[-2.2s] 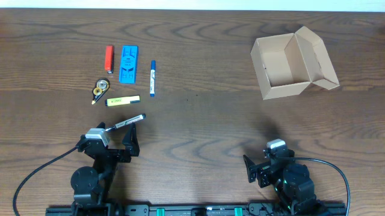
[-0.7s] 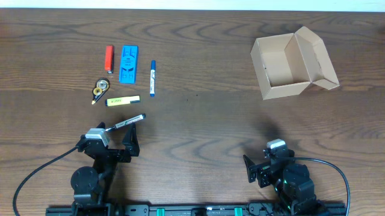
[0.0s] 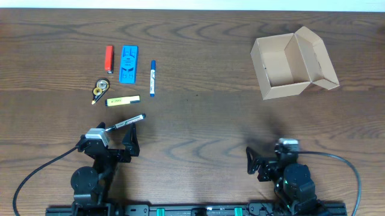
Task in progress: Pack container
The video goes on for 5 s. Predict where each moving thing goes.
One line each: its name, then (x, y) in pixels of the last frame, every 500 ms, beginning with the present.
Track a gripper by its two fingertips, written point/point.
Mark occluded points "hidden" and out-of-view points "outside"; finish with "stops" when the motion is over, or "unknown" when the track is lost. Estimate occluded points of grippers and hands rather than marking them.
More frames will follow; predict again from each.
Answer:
open cardboard box: (294, 63) (294, 63) (294, 63) (294, 63) (291, 61) (266, 53) (206, 50) (208, 66) (210, 72) stops
robot's right gripper: (249, 148)/(275, 148) (256, 125)/(276, 132) (284, 81)/(304, 105) (279, 73)/(292, 98) (280, 77)/(288, 100) (273, 73)/(273, 73) (232, 81)/(232, 81) (238, 87)/(238, 87) (224, 88)/(253, 90) (230, 80)/(253, 82) (228, 81)/(247, 82)

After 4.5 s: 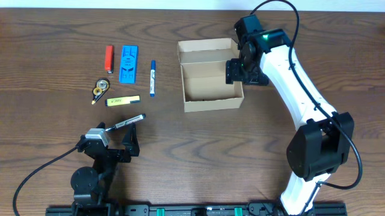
robot's left gripper: (104, 124)/(133, 124) (104, 124)/(133, 124) (104, 124)/(133, 124) (104, 124)/(133, 124) (104, 124)/(133, 124) (104, 124)/(133, 124) (117, 125)/(143, 128) (93, 93)/(126, 92) (104, 61)/(133, 61) (116, 69)/(142, 71) (117, 59)/(142, 60)
robot's right gripper: (230, 80)/(253, 82) (228, 81)/(247, 82) (220, 81)/(239, 83) (224, 90)/(250, 91) (241, 104)/(272, 99) (255, 133)/(290, 126) stops

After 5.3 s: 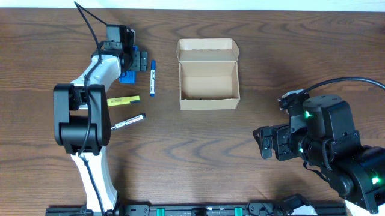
blue whiteboard eraser: (129, 64) (131, 64) (132, 49) (181, 65) (209, 88) (208, 87) (204, 85) (204, 89) stops
robot's left gripper: (119, 61)/(143, 62) (124, 65)/(137, 65) (128, 46)/(141, 48) (183, 60)/(192, 72) (207, 80)/(211, 92) (207, 79)/(209, 92) (205, 78)/(207, 90) (205, 82)/(207, 93) (204, 79)/(206, 96) (198, 66)/(203, 84) (109, 29)/(129, 42)

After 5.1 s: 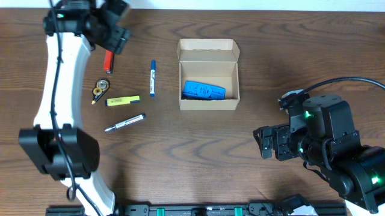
red stapler: (109, 59) (109, 59) (109, 59) (111, 59) (115, 60) (136, 50) (175, 49) (201, 70) (198, 72) (198, 75) (198, 79)
robot's left gripper: (102, 30)/(123, 41) (101, 48)/(120, 51) (96, 58)/(114, 59) (101, 62)/(115, 63) (115, 62)/(117, 62) (125, 57)/(128, 58) (183, 59)/(184, 62) (201, 71)/(201, 75) (195, 69)/(195, 72) (193, 67)/(195, 79) (177, 52)/(185, 65)

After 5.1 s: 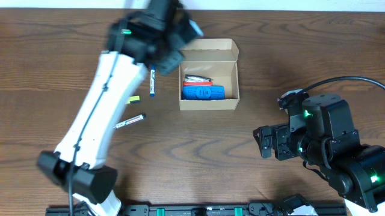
correction tape dispenser: hidden hidden (100, 91) (100, 91) (100, 91) (100, 91) (101, 90) (102, 88) hidden (220, 71) hidden
robot's left gripper: (156, 47)/(166, 59) (87, 62)/(102, 66) (84, 83)/(101, 87) (86, 89)/(107, 96) (90, 87)/(110, 94) (91, 86)/(112, 93) (97, 89)/(112, 94) (101, 92)/(109, 94) (105, 61)/(114, 64) (193, 62)/(201, 67) (220, 78)/(229, 81)

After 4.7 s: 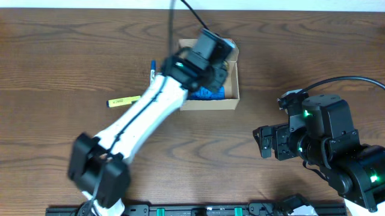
correction tape dispenser: (220, 71) hidden hidden hidden (199, 89) (198, 83) stops
robot's left gripper: (215, 72)/(223, 77) (214, 74)/(222, 79) (199, 75)/(202, 83) (202, 81)/(202, 89) (199, 80)/(199, 90) (200, 68)/(203, 84) (144, 63)/(154, 81) (123, 79)/(134, 93) (117, 88)/(128, 101) (123, 94)/(133, 106) (127, 96)/(134, 106)

